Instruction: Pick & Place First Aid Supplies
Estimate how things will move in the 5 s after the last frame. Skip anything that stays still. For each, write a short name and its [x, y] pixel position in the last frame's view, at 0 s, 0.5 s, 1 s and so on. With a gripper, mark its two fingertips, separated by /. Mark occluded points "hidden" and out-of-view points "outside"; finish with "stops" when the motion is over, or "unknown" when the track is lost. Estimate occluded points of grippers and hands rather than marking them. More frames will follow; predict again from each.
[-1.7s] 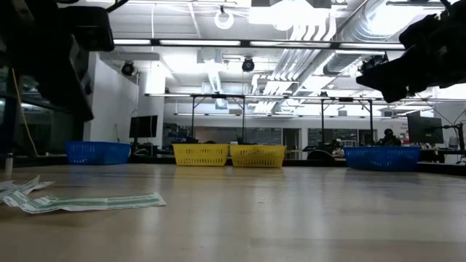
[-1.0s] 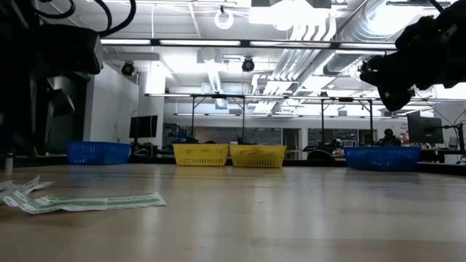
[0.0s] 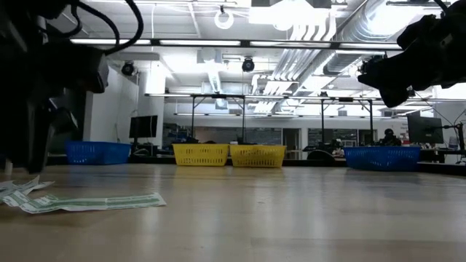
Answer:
small white wipe packet: [38, 186] [40, 186] [41, 187] [54, 186] [108, 142] [185, 92] [204, 105] [206, 134] hidden hidden hidden
robot's left gripper: [33, 167]/[20, 160] [36, 172]/[8, 169] [43, 195]/[13, 198] [40, 204]/[39, 204] [109, 147]/[109, 147] [199, 64]/[199, 64] [200, 98]/[200, 98] [200, 117]/[200, 117] [198, 139]/[198, 139] [196, 141]/[198, 142] [200, 125]/[203, 125]

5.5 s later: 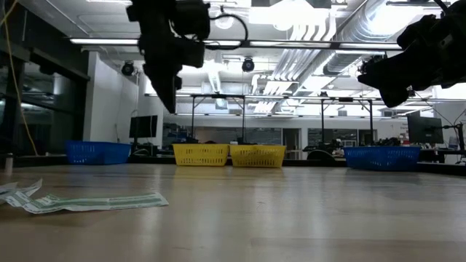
green and white wrapped bandage: [95, 203] [95, 203] [95, 203] [95, 203] [95, 203] [99, 206] [115, 208] [153, 197] [275, 148] [268, 140] [256, 119]
robot's left gripper: [171, 112]/[170, 109] [131, 126]/[120, 124] [141, 95]/[123, 89] [155, 129]/[111, 131] [172, 172]/[122, 182] [143, 211]/[85, 223] [109, 255]/outside [166, 203]/[166, 203] [272, 131]/[272, 131] [263, 124]/[263, 124] [252, 112]/[252, 112]

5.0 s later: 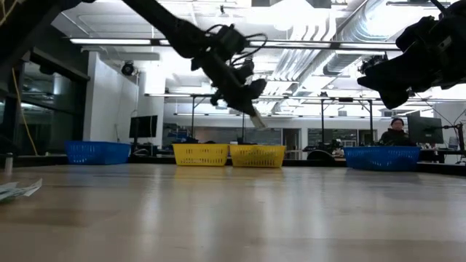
robot's left gripper: [252, 112]/[252, 112] [249, 121]/[249, 121] [248, 123]/[248, 123] [245, 124]/[249, 122] [246, 114]/[250, 112] [223, 94]/[225, 90] [172, 102]/[171, 98] [90, 124]/[82, 120] [47, 132]/[30, 128] outside outside

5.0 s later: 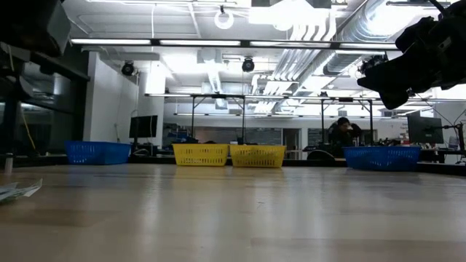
green and white wrapped bandage: [12, 191] [9, 178] [15, 173] [15, 172] [15, 171] hidden [4, 142] [128, 137] [224, 119] [234, 120] [245, 121]
robot's left gripper: outside outside outside outside outside outside outside [128, 149]/[128, 149] [224, 125]/[224, 125] [253, 115]/[253, 115] [249, 129]/[249, 129]

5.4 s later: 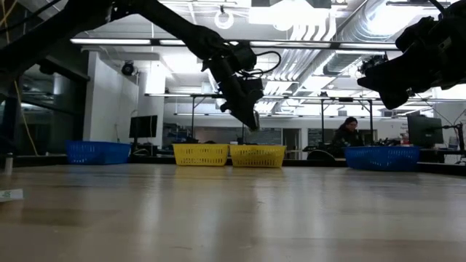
white wrapped bandage with green print: [3, 196] [3, 196] [3, 196] [3, 196] [3, 196] [3, 196] [3, 196] [3, 196] [3, 196] [5, 198] [11, 202]
robot's left gripper: [252, 126]/[252, 126] [247, 127]/[250, 127] [230, 125]/[233, 125] [204, 118]/[205, 116] [196, 89]/[195, 85] [116, 95]/[108, 91] [20, 135]/outside [47, 137]/[20, 138] [33, 164]/outside [39, 157]/outside [26, 201]/outside

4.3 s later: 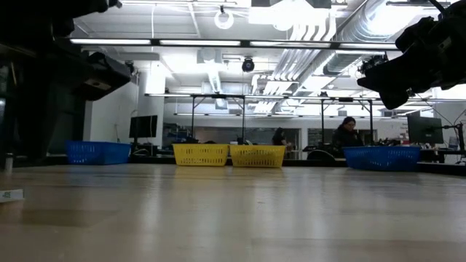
white wrapped bandage with green print: [3, 196] [8, 200] [14, 205] [16, 207] [92, 168] [192, 125] [251, 102] [254, 103] [259, 111] [261, 118] hidden
robot's left gripper: [33, 155]/outside [37, 174]/outside [5, 243]/outside outside [122, 167]/[122, 167] [220, 124]/[220, 124] [267, 101]/[267, 101] [255, 97]/[255, 97] [267, 109]/[267, 109] [264, 124]/[264, 124] [260, 126]/[264, 124]

